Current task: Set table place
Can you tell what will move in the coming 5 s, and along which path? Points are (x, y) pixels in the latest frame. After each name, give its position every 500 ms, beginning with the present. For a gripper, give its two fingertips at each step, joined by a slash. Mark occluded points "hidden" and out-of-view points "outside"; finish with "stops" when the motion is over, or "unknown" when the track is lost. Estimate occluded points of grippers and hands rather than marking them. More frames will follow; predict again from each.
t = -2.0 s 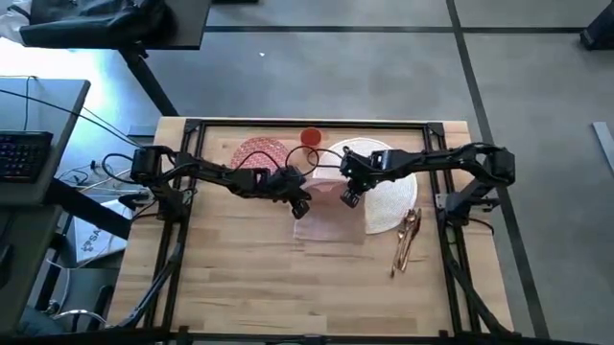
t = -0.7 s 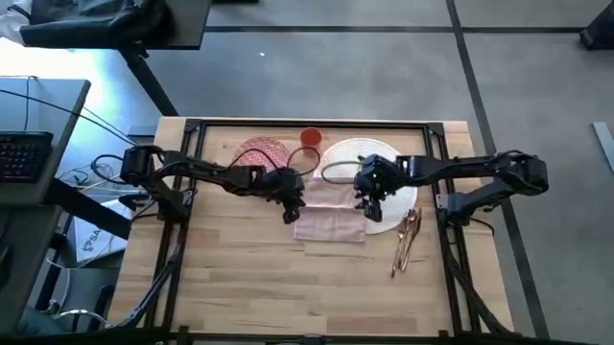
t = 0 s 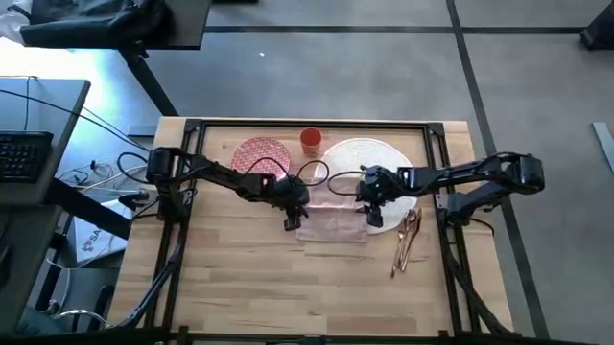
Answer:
pink cloth napkin: (331, 210) (331, 211) (326, 209) (320, 208) (315, 206) (302, 212) (290, 219) (281, 232) (276, 244) (274, 249) (273, 249)
left gripper: (297, 182)/(301, 184) (297, 182)/(301, 184) (292, 186)/(296, 188) (287, 190)/(291, 193) (282, 195)/(286, 197) (268, 205)/(271, 208) (253, 215)/(256, 218) (247, 230)/(249, 233) (244, 242)/(247, 245) (238, 243)/(246, 253) (231, 237)/(245, 253)
right gripper: (363, 169)/(374, 172) (360, 173)/(364, 173) (356, 172)/(360, 171) (352, 170)/(356, 169) (348, 168)/(352, 167) (337, 181)/(341, 180) (325, 195)/(329, 193) (318, 212)/(322, 210) (319, 206)/(332, 204) (319, 197)/(337, 196) (319, 195)/(336, 194)

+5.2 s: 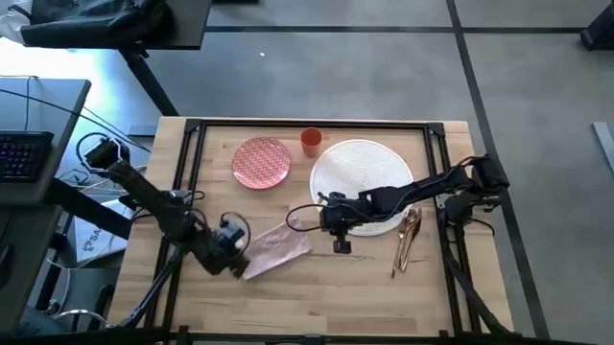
pink cloth napkin: (273, 249) (271, 251) (265, 262) (265, 262) (265, 262) (265, 262) (265, 262) (265, 262) (263, 261) (258, 258) (252, 255)
left gripper: (228, 235)/(244, 250) (237, 246)/(245, 256) (237, 249)/(244, 258) (251, 234)/(263, 245) (248, 240)/(260, 252) (230, 251)/(243, 264) (223, 245)/(237, 257) (228, 247)/(238, 257) (238, 254)/(244, 259) (246, 251)/(250, 255) (253, 248)/(257, 251)
right gripper: (319, 195)/(336, 194) (319, 193)/(335, 193) (320, 191)/(336, 191) (327, 181)/(343, 186) (337, 201)/(348, 198) stops

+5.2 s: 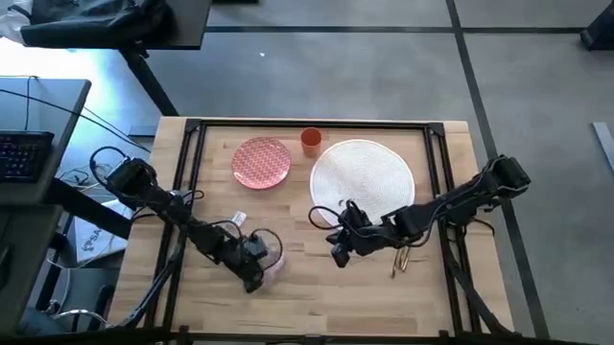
pink cloth napkin: (250, 254) (242, 261) (233, 257) (226, 244) stops
copper fork: (399, 246) (399, 246) (399, 246) (399, 246) (399, 246) (399, 246) (399, 246) (392, 243) (373, 228) (342, 200) (327, 181)
left gripper: (256, 246)/(260, 249) (239, 248)/(243, 251) (220, 237)/(231, 242) (211, 227)/(233, 234) (217, 239)/(240, 243) (217, 239)/(240, 243) (218, 239)/(241, 243) (218, 239)/(241, 244) (228, 233)/(250, 240) (264, 218)/(279, 229) (311, 205)/(314, 216)
right gripper: (340, 203)/(351, 201) (338, 202)/(350, 200) (338, 201)/(349, 199) (348, 201)/(361, 199) (366, 206)/(382, 203) (376, 217)/(391, 216) (385, 228)/(401, 229) (386, 229)/(396, 230) (371, 217)/(375, 218) (342, 193)/(346, 194) (327, 175)/(330, 177)

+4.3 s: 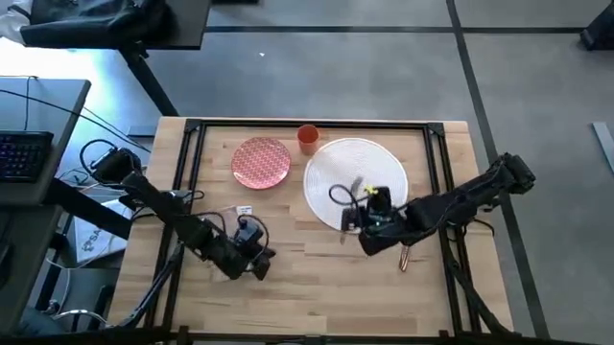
copper fork: (350, 209) (331, 186) (327, 180) (324, 179) (324, 179) (323, 179) (317, 179) (284, 208) (247, 235) (232, 244) (216, 245)
left gripper: (241, 222)/(262, 234) (298, 213)/(303, 223) (314, 191)/(318, 206) (318, 182)/(321, 196) (320, 188)/(321, 194) (320, 190)/(321, 194) (316, 191)/(317, 194) (280, 218)/(282, 221) (244, 244)/(246, 247) (228, 252)/(231, 254) (213, 251)/(217, 253)
right gripper: (350, 201)/(354, 202) (331, 180)/(334, 181) (327, 174)/(329, 176) (324, 174)/(327, 176) (324, 174)/(327, 177) (322, 174)/(327, 178) (324, 178)/(331, 186) (346, 166)/(357, 168) (356, 160)/(367, 159) stops

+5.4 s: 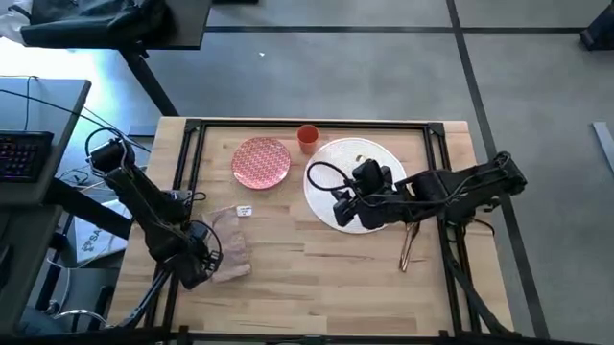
copper fork: (211, 245) (224, 243) (227, 244) stops
left gripper: (208, 250)/(212, 252) (221, 248)/(224, 250) (223, 249)/(227, 251) (219, 249)/(229, 254) (215, 248)/(228, 255) (216, 248)/(229, 255) (219, 246)/(233, 253) (221, 245)/(233, 250) (224, 246)/(233, 249) (223, 244)/(235, 248) (223, 225)/(236, 228)
right gripper: (356, 158)/(367, 157) (356, 158)/(367, 157) (356, 158)/(367, 157) (354, 158)/(365, 157) (350, 150)/(362, 150) (344, 142)/(355, 141) (341, 136)/(351, 136) (340, 127)/(348, 127) (339, 124)/(346, 122) (339, 124)/(345, 122) (355, 123)/(360, 120)

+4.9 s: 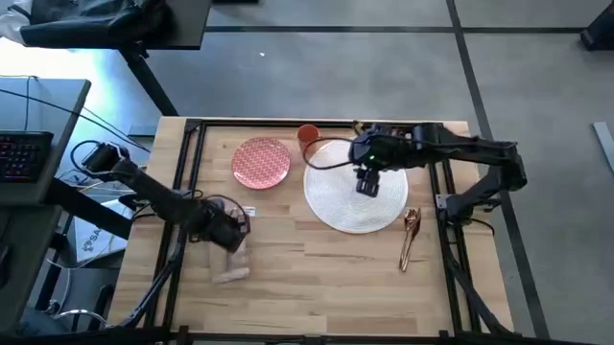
pink cloth napkin: (226, 245) (226, 245) (226, 245) (226, 247) (226, 247) (226, 247) (226, 247) (216, 242) (208, 238) stops
copper fork: (230, 241) (230, 241) (230, 241) (228, 242) (224, 243) (223, 243) (223, 243) (213, 239) (205, 235) stops
left gripper: (223, 226)/(236, 230) (223, 219)/(236, 222) (224, 218)/(235, 220) (224, 222)/(233, 223) (219, 225)/(228, 227) (224, 227)/(235, 231) (235, 230)/(241, 234) (228, 226)/(234, 230) (225, 222)/(231, 226) (233, 219)/(238, 223) (233, 213)/(239, 217)
right gripper: (352, 125)/(358, 122) (365, 115)/(370, 112) (370, 110)/(374, 107) (369, 111)/(374, 108) (369, 110)/(374, 108) (367, 116)/(373, 112) (353, 151)/(359, 148) (347, 160)/(352, 157) (342, 165)/(347, 162) (336, 166)/(341, 163) (329, 176)/(333, 173)

